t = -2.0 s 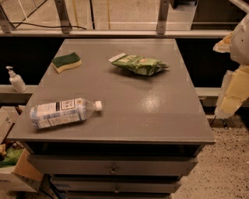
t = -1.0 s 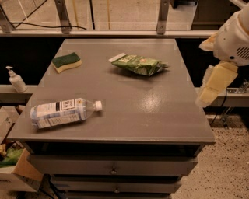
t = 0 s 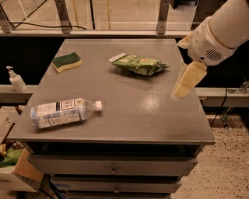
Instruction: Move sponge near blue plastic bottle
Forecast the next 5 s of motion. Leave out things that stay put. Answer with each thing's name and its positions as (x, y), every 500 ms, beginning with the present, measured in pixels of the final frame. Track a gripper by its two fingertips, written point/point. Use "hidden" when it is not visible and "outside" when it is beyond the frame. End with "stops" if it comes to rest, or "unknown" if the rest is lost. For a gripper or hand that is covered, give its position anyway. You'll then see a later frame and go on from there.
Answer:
robot gripper: (175, 98)/(178, 44) (165, 94)/(170, 40) (144, 86)/(153, 31) (124, 78)/(135, 26) (110, 72)/(124, 26) (98, 69)/(114, 29) (88, 70)/(103, 35) (78, 73)/(91, 40) (69, 74)/(81, 44) (64, 73)/(74, 48) (63, 69)/(68, 56)

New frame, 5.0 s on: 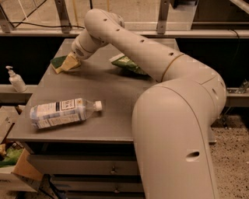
green and yellow sponge: (65, 63) (68, 60) (72, 55) (80, 48) (94, 49) (109, 54) (123, 65) (124, 77) (125, 85) (127, 91) (128, 97)
robot gripper: (63, 69)/(68, 56) (66, 66)/(71, 53) (71, 60)/(74, 47) (80, 53)/(83, 40) (95, 55)/(100, 39) (112, 61)/(118, 43) (128, 72)/(133, 51) (129, 84)/(132, 62) (131, 92)/(133, 68) (132, 98)/(133, 73) (134, 104)/(133, 79)

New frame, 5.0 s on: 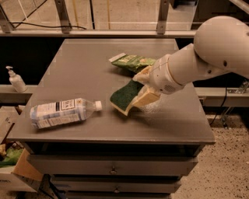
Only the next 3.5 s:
green and yellow sponge: (128, 97) (129, 100) (128, 102) (127, 102) (126, 104) (126, 107) stops
robot gripper: (134, 104)/(133, 79) (135, 107)/(134, 82) (134, 109)/(132, 83) (133, 109)/(131, 83) (134, 116)/(132, 75) (136, 122)/(135, 68) (139, 120)/(140, 66) (158, 115)/(164, 63)

